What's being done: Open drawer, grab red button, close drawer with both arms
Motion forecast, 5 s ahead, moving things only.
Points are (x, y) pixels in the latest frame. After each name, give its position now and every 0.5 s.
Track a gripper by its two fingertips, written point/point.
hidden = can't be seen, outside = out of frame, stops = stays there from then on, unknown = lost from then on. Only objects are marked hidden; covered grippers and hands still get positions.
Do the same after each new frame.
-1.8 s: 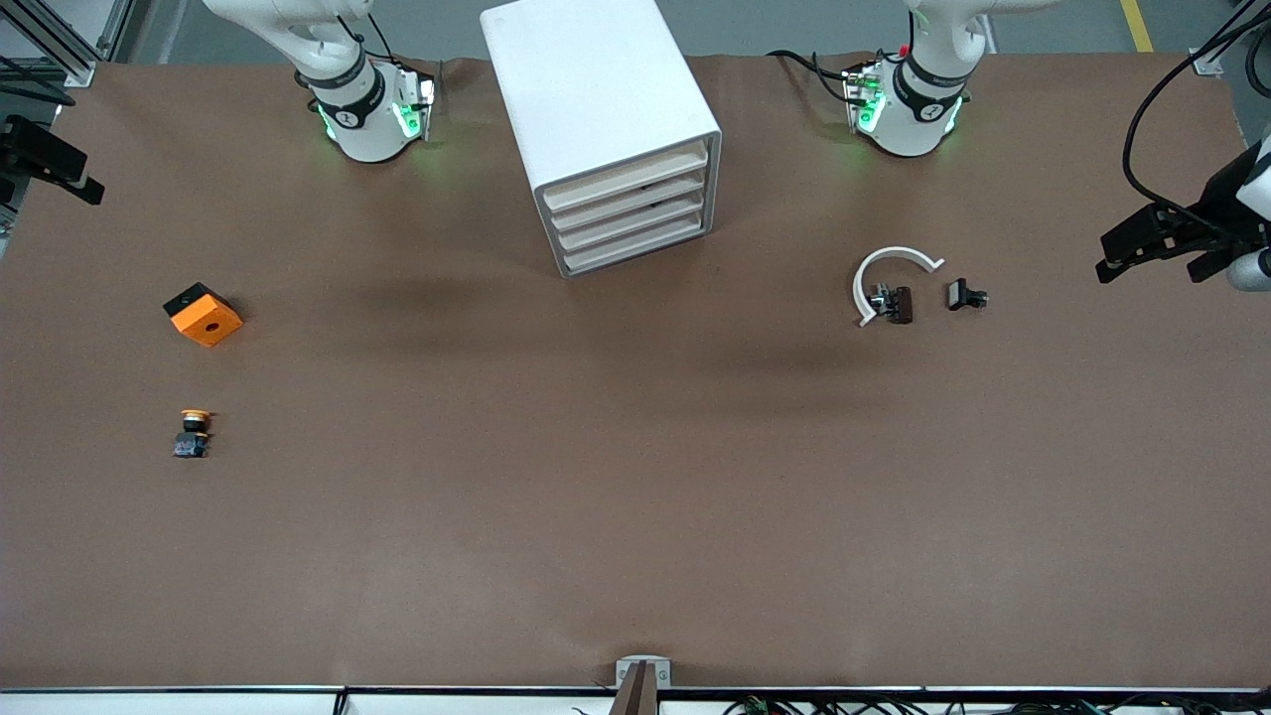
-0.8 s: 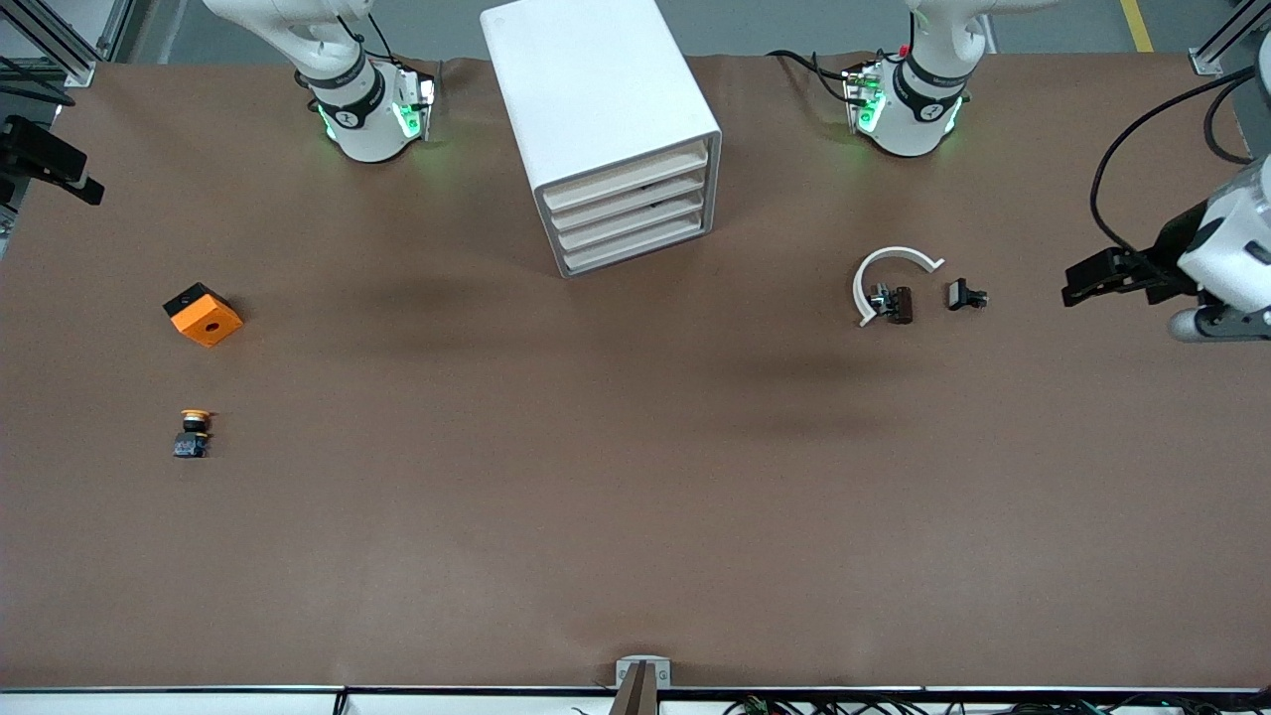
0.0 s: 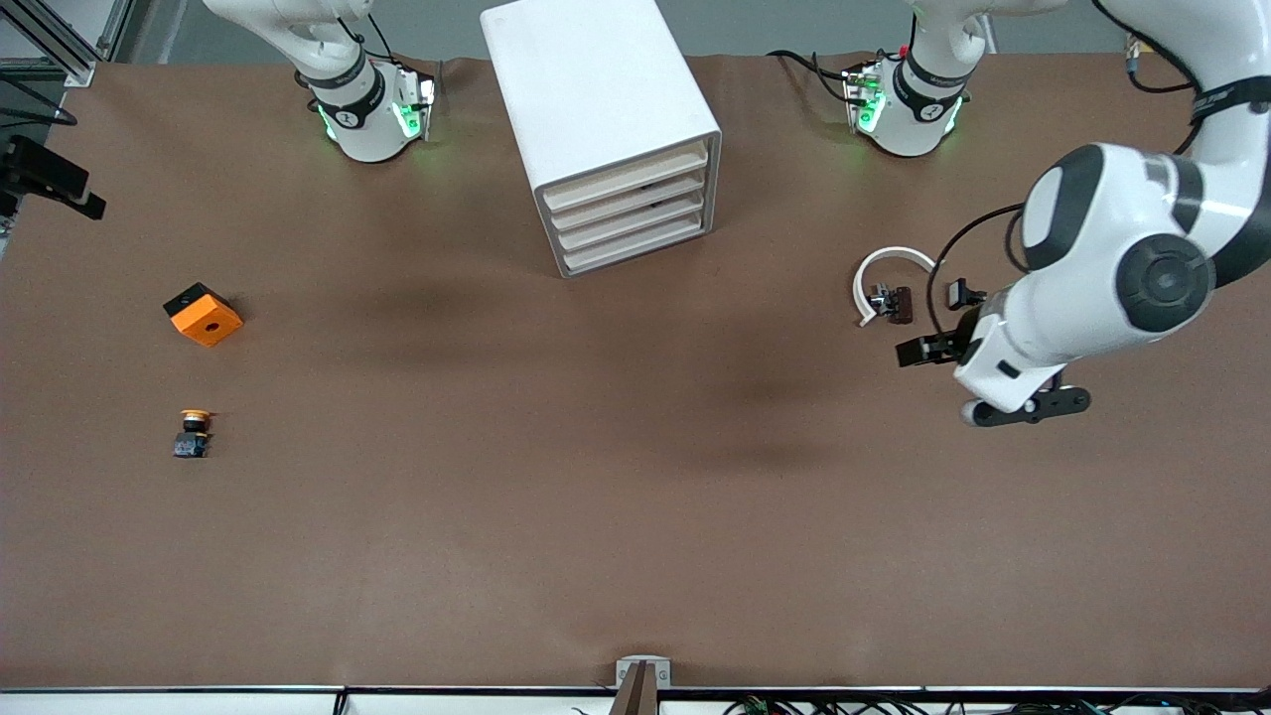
robot's left gripper: (905, 359)/(970, 348) (814, 383)/(868, 354) (742, 379)/(780, 334) (713, 365)/(735, 311) (704, 303)/(717, 255) (702, 269)/(708, 235) (698, 231)/(700, 213) (701, 207)/(702, 191) (695, 199)/(696, 183) (686, 183)/(687, 169) (685, 179)/(685, 174)
robot's right gripper: (20, 211)/(103, 214) (72, 265)/(146, 267) (69, 290)/(141, 296) (72, 288)/(142, 301) (149, 283)/(213, 312) (235, 276)/(292, 314) (254, 279)/(310, 319) (274, 277)/(330, 317) (329, 279)/(378, 325) (415, 284)/(458, 336) (484, 298)/(522, 351)

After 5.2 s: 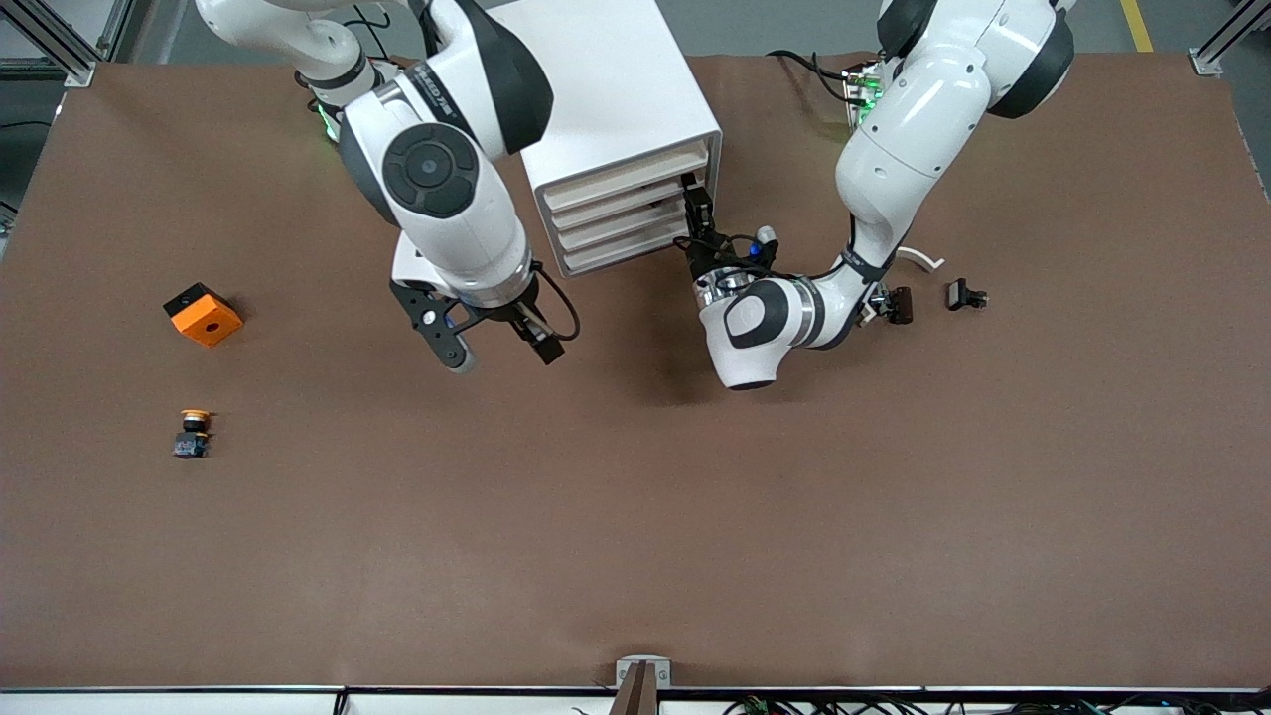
white drawer: (612, 161) (618, 175) (630, 205) (637, 224) stops
red push button: hidden (659, 189) (673, 212) (684, 229) (687, 232) hidden hidden hidden hidden hidden hidden
robot's left gripper: (685, 179)/(685, 174) (692, 196)/(692, 191) (703, 230)/(704, 225) (711, 248)/(711, 243) (712, 251)/(713, 246) (712, 265)/(716, 242) (719, 288)/(727, 252) (747, 303)/(765, 259) (757, 314)/(788, 270) (770, 350)/(809, 311) (774, 407)/(818, 375)
robot's right gripper: (506, 298)/(546, 349) (528, 289)/(570, 338) (584, 272)/(631, 313) (618, 254)/(667, 292) (645, 243)/(693, 276) (649, 233)/(698, 264) (643, 228)/(688, 261) (646, 227)/(690, 261) (650, 227)/(693, 261) (653, 227)/(695, 260) (666, 237)/(685, 252)

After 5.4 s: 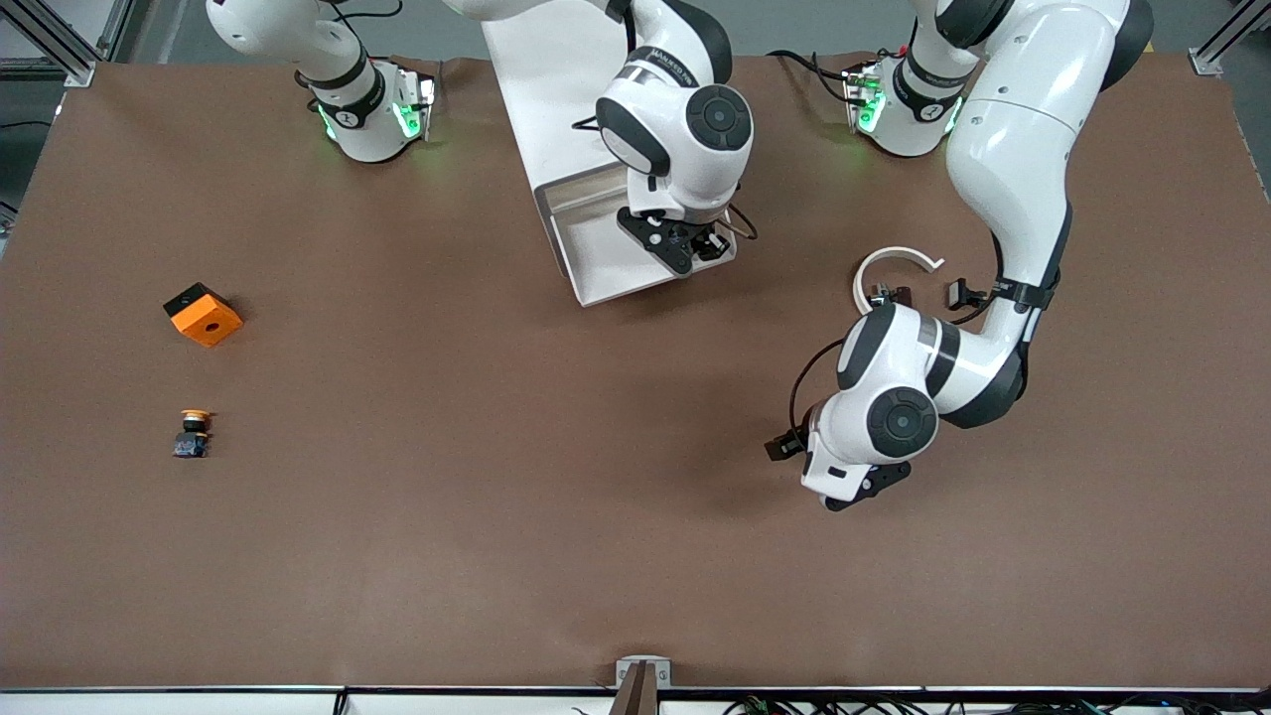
white drawer: (639, 228) (639, 228) (639, 228) (639, 228) (639, 228) (639, 228) (639, 227) (633, 213) (620, 182) (613, 163) (612, 161)
red push button: hidden (608, 296) (522, 333) (409, 379) (343, 402) (278, 424) (242, 436) (249, 432) stops
robot's left gripper: (780, 443)/(828, 419) (792, 454)/(845, 432) (777, 460)/(830, 444) (736, 438)/(790, 424) (693, 392)/(749, 380) (658, 345)/(714, 335) (631, 307)/(686, 299) (624, 282)/(678, 276) (614, 253)/(668, 247) (603, 229)/(655, 220) (601, 221)/(653, 211)
robot's right gripper: (670, 236)/(689, 252) (638, 267)/(659, 286) (497, 346)/(523, 360) (365, 408)/(393, 415) (289, 445)/(316, 447) (239, 455)/(265, 455) (212, 449)/(237, 451) (228, 445)/(253, 446) (234, 438)/(258, 439) stops

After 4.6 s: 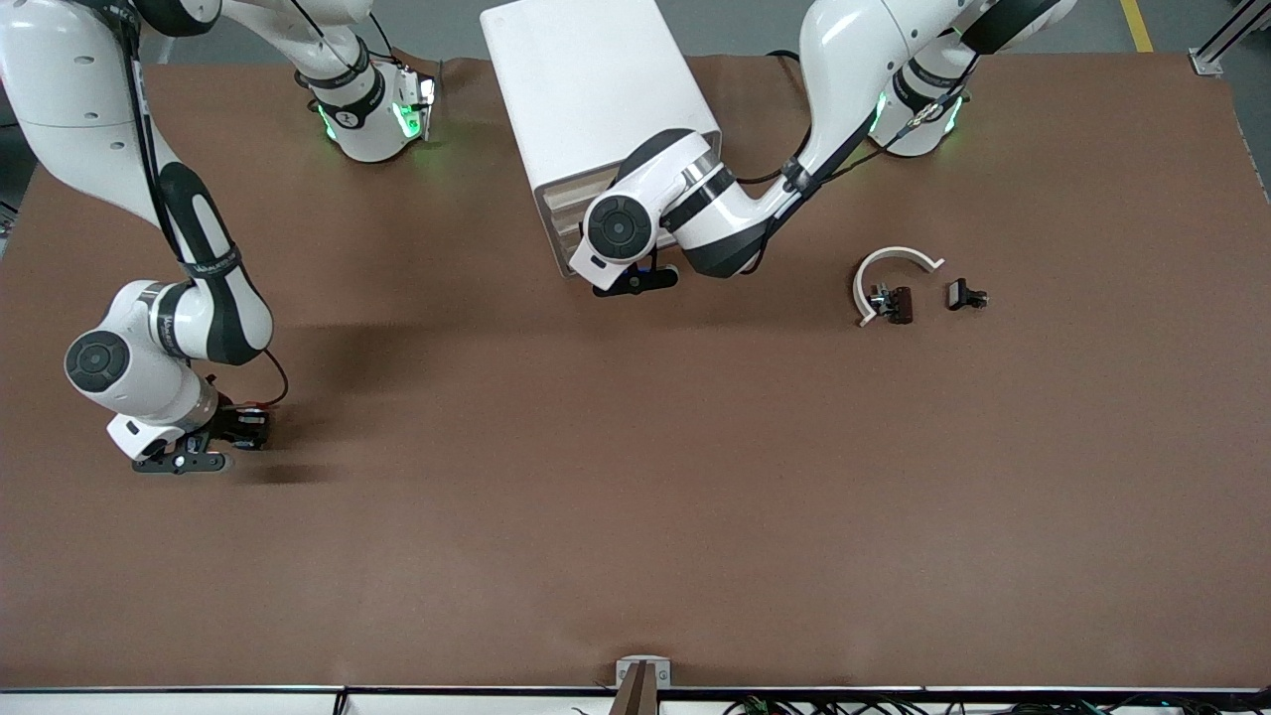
robot's left gripper: (602, 226)/(654, 217) (601, 221)/(653, 211) (601, 234)/(653, 223) (649, 314)/(704, 293) (788, 311)/(851, 292) (919, 278)/(988, 267) (1024, 203)/(1095, 198) (1062, 198)/(1138, 198) (1101, 251)/(1185, 252) stops
robot's right gripper: (234, 438)/(258, 437) (227, 438)/(263, 437) (196, 438)/(253, 437) (117, 401)/(185, 400) (74, 359)/(149, 360) (23, 336)/(107, 337) (11, 277)/(95, 276) outside/(68, 217) outside/(74, 211) (3, 199)/(87, 198) (21, 192)/(105, 188)

